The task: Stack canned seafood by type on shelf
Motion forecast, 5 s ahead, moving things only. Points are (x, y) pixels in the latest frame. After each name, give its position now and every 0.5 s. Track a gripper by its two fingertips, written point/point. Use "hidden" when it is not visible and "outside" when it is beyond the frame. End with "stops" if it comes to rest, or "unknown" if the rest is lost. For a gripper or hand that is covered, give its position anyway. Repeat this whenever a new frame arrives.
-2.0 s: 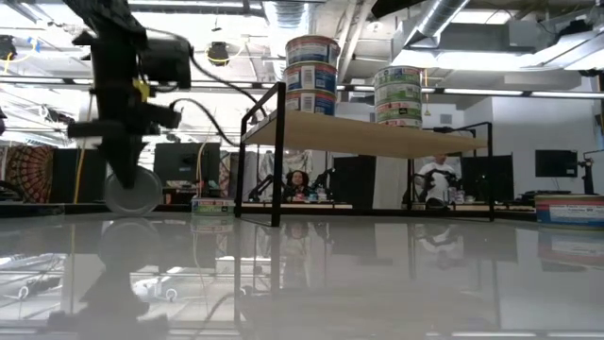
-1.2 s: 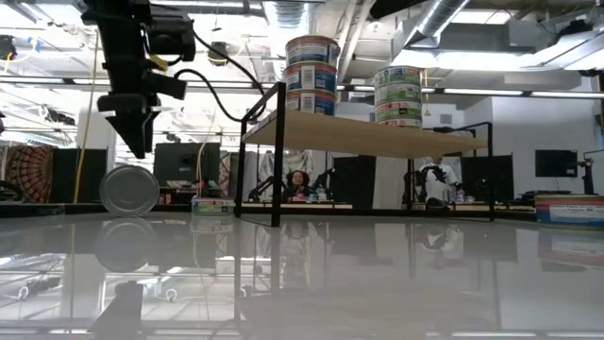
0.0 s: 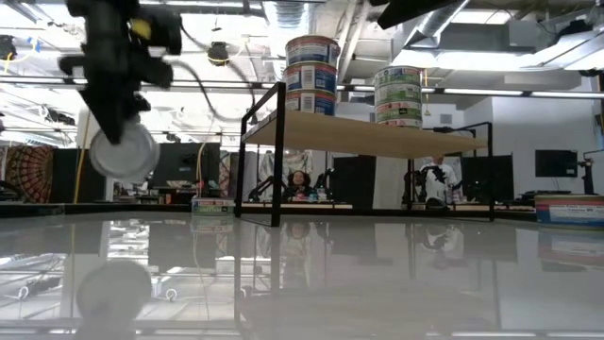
green-label seafood can: (124, 151) (82, 79) hidden hidden hidden hidden hidden hidden hidden (385, 28) (393, 46)
robot's left gripper: (115, 145)/(107, 141) (85, 84)/(64, 68) outside outside outside outside outside outside outside outside outside
robot's right gripper: (369, 6)/(379, 28) outside outside outside outside outside outside outside outside (380, 10)/(387, 24) (392, 38)/(400, 50)

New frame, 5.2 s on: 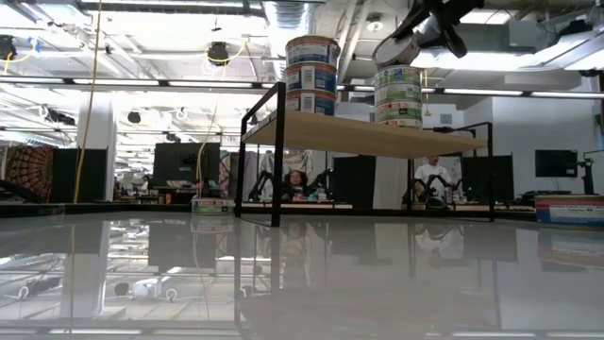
robot's right gripper: (391, 38)/(400, 52) (389, 51)/(399, 64) (397, 44)/(406, 58) (403, 45)/(411, 60) (400, 50)/(407, 66) (402, 50)/(410, 70) (401, 48)/(410, 69) (403, 40)/(412, 61) (404, 44)/(416, 68) stops

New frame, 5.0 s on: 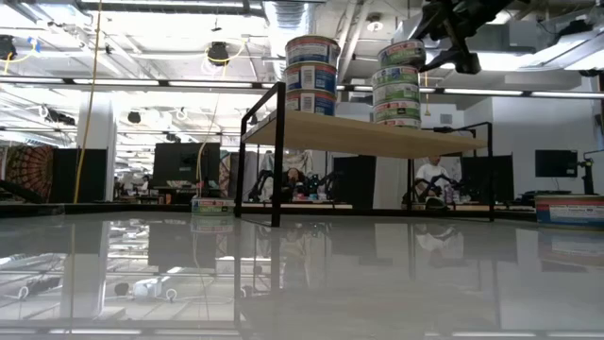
robot's left gripper: outside outside outside outside (165, 7)/outside (159, 110)/(133, 116) (181, 129)/(162, 150) (183, 148)/(168, 162) (201, 100)/(183, 114) (203, 78)/(183, 91) (196, 43)/(174, 55)
robot's right gripper: (405, 45)/(418, 70) (402, 46)/(417, 71) (405, 51)/(421, 75) (416, 30)/(429, 56) (441, 23)/(451, 50) (451, 32)/(457, 58) (434, 23)/(438, 51) (514, 72)/(501, 100) outside outside outside

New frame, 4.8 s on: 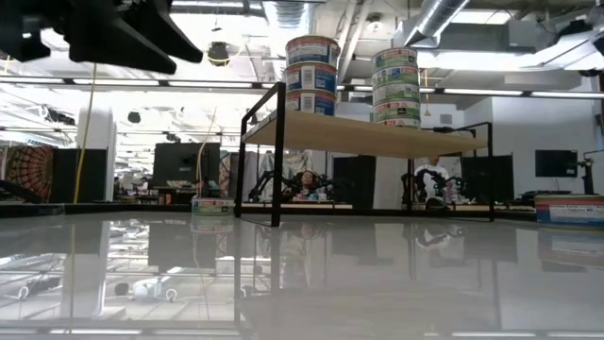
blue-label tuna can: hidden hidden (600, 216) (571, 217) (554, 218) (557, 218) (552, 218) (547, 219) stops
robot's left gripper: (200, 58)/(178, 69) (194, 42)/(173, 54) (194, 42)/(172, 53) (192, 45)/(170, 55) (189, 49)/(166, 60) (189, 52)/(166, 64) (189, 52)/(166, 64) (189, 53)/(166, 64) (164, 44)/(122, 38) outside outside
robot's right gripper: outside outside outside/(593, 181) (583, 128)/(560, 129) outside/(565, 168) outside/(598, 205) outside/(596, 208) (564, 117)/(556, 116) (511, 134)/(501, 140) (519, 174)/(514, 177) (516, 182)/(511, 186)

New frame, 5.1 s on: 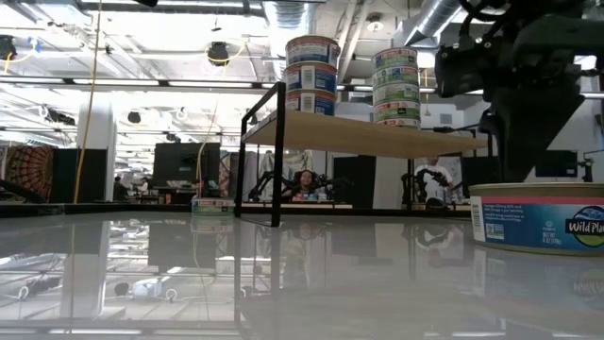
blue-label tuna can: (546, 219) (546, 219) (546, 219) (542, 218) (538, 217) (534, 216) (534, 216) (534, 216) (534, 216) (534, 216) (529, 209)
robot's right gripper: (512, 183)/(508, 187) (523, 192)/(522, 192) (534, 176)/(528, 182) (527, 200)/(526, 201) (525, 216)/(525, 216) (511, 182)/(511, 183) (525, 158)/(523, 162) outside/(594, 174) outside/(589, 173) (602, 198)/(561, 175) (578, 208)/(577, 207)

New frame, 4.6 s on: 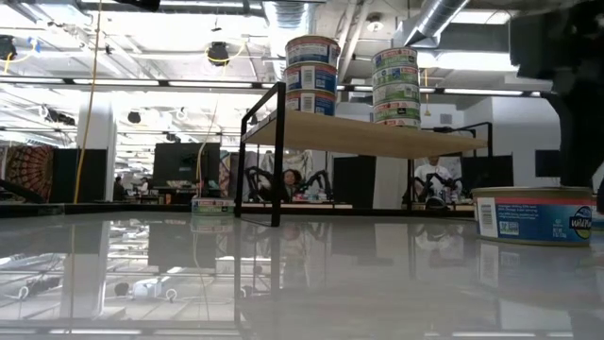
blue-label tuna can: (534, 216) (528, 207) (522, 199) (515, 190) (519, 191) (519, 191) (503, 171) (482, 145) (462, 120) hidden hidden
robot's left gripper: outside outside outside outside (180, 21)/(140, 14) (162, 41)/(109, 32) (93, 3)/outside (110, 3)/outside (138, 18)/(76, 5) (137, 12)/(72, 1) outside
robot's right gripper: (602, 209)/(567, 188) (583, 210)/(582, 209) (564, 229)/(561, 227) (518, 119)/(499, 117) (549, 116)/(460, 126) (555, 134)/(475, 149) (568, 183)/(504, 185) (548, 182)/(494, 184) (484, 108)/(443, 119) (425, 7)/(396, 34) outside

